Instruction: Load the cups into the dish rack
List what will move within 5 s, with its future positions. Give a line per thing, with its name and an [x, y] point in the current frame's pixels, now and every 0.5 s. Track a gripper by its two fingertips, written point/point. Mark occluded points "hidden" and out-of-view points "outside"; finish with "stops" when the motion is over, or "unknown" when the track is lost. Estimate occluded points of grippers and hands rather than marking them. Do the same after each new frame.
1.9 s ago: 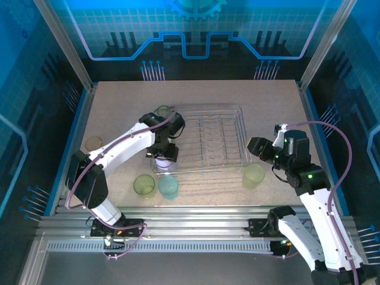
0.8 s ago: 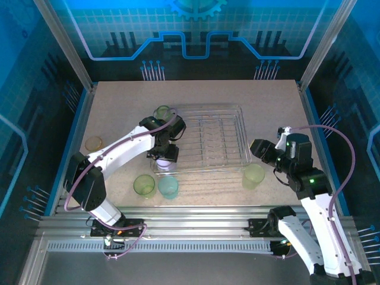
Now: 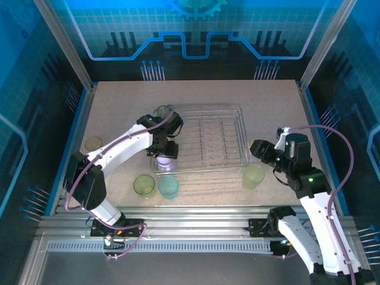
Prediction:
frosted pale green cup: [253, 176] [253, 176] [253, 176] [253, 176] [253, 176] [253, 176] [253, 176] [252, 176] [250, 176] [238, 173] [212, 151]
robot's left gripper: [158, 154]/[172, 156] [160, 153]/[174, 155] [158, 153]/[172, 155] [152, 154]/[172, 157] [148, 149]/[171, 152] [149, 141]/[171, 143] [152, 138]/[175, 140] [153, 141]/[175, 142] [153, 142]/[175, 143] [154, 139]/[175, 141] [172, 132]/[186, 140]
robot's right gripper: [253, 144]/[261, 148] [251, 146]/[259, 151] [249, 147]/[257, 151] [247, 148]/[255, 152] [250, 151]/[259, 155] [259, 162]/[270, 166] [260, 170]/[268, 172] [258, 173]/[264, 174] [261, 174]/[261, 174] [247, 168]/[247, 168] [226, 141]/[226, 141]

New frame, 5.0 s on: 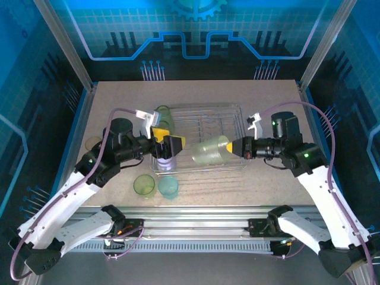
frosted pale green cup: [212, 151] [200, 128] [195, 129] [192, 130] [192, 130] [186, 132] [183, 132] [186, 129] [190, 125] [192, 122] [194, 123]
robot's left gripper: [169, 132]/[184, 139] [181, 130]/[191, 140] [186, 129]/[194, 138] [184, 128]/[192, 137] [186, 128]/[192, 134] [174, 132]/[185, 135] [170, 132]/[183, 134] [172, 129]/[186, 131] [174, 124]/[188, 127] [182, 119]/[196, 122] [186, 120]/[199, 125]
robot's right gripper: [228, 147]/[228, 147] [218, 126]/[218, 126] [213, 124]/[213, 124] [209, 129]/[209, 129] [208, 129]/[209, 129] [231, 130]/[238, 133] [248, 145]/[259, 145] [247, 147]/[254, 147] [253, 150]/[253, 150] [256, 154]/[256, 154] [255, 156]/[257, 156]

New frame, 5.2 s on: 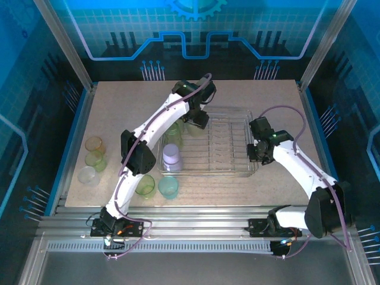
robot's left gripper: [187, 120]/[199, 126] [189, 120]/[200, 126] [189, 121]/[200, 129] [189, 117]/[203, 127] [190, 115]/[207, 126] [183, 108]/[204, 117] [157, 128]/[180, 132] [133, 141]/[157, 141] [122, 152]/[145, 151] [122, 155]/[145, 155] [123, 156]/[145, 155]
robot's right gripper: [255, 156]/[258, 156] [262, 151]/[269, 151] [262, 154]/[270, 154] [262, 155]/[270, 155] [262, 155]/[269, 155] [254, 149]/[263, 150] [224, 160]/[233, 160] [193, 177]/[203, 175] [172, 181]/[182, 176] [173, 182]/[181, 177] [176, 182]/[182, 178]

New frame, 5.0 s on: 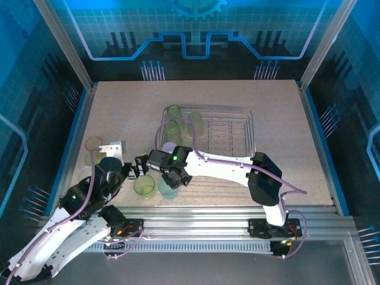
teal textured cup: [169, 187] [169, 187] [169, 187] [171, 187] [179, 178] [196, 158] [214, 137] [213, 135] [207, 137] [203, 139] [199, 136]
robot's left gripper: [123, 156]/[145, 155] [123, 156]/[145, 156] [101, 164]/[122, 154] [96, 169]/[115, 157] [97, 168]/[115, 157] [114, 154]/[134, 147] [161, 139]/[177, 144] [183, 135]/[193, 143] [192, 135]/[198, 143] [196, 136]/[201, 142] [198, 139]/[200, 141]
robot's right gripper: [176, 182]/[182, 178] [177, 182]/[183, 178] [177, 184]/[182, 181] [179, 183]/[181, 182] [179, 181]/[179, 180] [189, 160]/[190, 160] [228, 134]/[228, 134] [223, 132]/[223, 132] [216, 137]/[216, 137] [211, 137]/[211, 137] [209, 138]/[210, 138]

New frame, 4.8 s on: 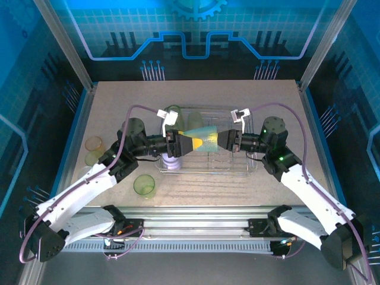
teal textured cup: [201, 139] [196, 132] [192, 130] [192, 132] [194, 136] [197, 137] [197, 137] [194, 138] stops
robot's left gripper: [197, 138]/[201, 141] [187, 132]/[195, 133] [177, 129]/[190, 130] [186, 131]/[199, 135] [186, 135]/[198, 139] [189, 134]/[200, 140] [188, 133]/[199, 138] [186, 132]/[200, 140] [187, 128]/[204, 138] [167, 123]/[188, 133] [120, 145]/[144, 148]
robot's right gripper: [210, 138]/[210, 138] [216, 137]/[221, 138] [245, 152]/[255, 153] [248, 157]/[258, 157] [250, 159]/[260, 159] [250, 158]/[259, 158] [250, 157]/[260, 157] [251, 156]/[261, 156] [251, 154]/[261, 155] [244, 150]/[253, 151] [190, 159]/[199, 156]

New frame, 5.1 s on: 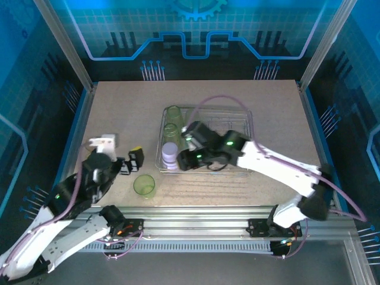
wide clear green cup: [145, 186] [145, 186] [145, 187] [152, 182] [168, 167] [185, 152] [204, 139] [208, 138] [204, 141] stops
robot's left gripper: [114, 146]/[139, 148] [92, 158]/[118, 156] [88, 163]/[113, 159] [90, 164]/[114, 160] [96, 161]/[118, 157] [141, 135]/[160, 142] [180, 136]/[194, 146] [196, 137]/[205, 147] [200, 138]/[207, 146] stops
robot's right gripper: [181, 163]/[191, 159] [147, 183]/[156, 177] [149, 188]/[157, 182] [154, 184]/[155, 184] [150, 180]/[150, 180] [170, 158]/[170, 157] [220, 135]/[220, 135] [218, 134]/[218, 134] [211, 138]/[211, 138] stops

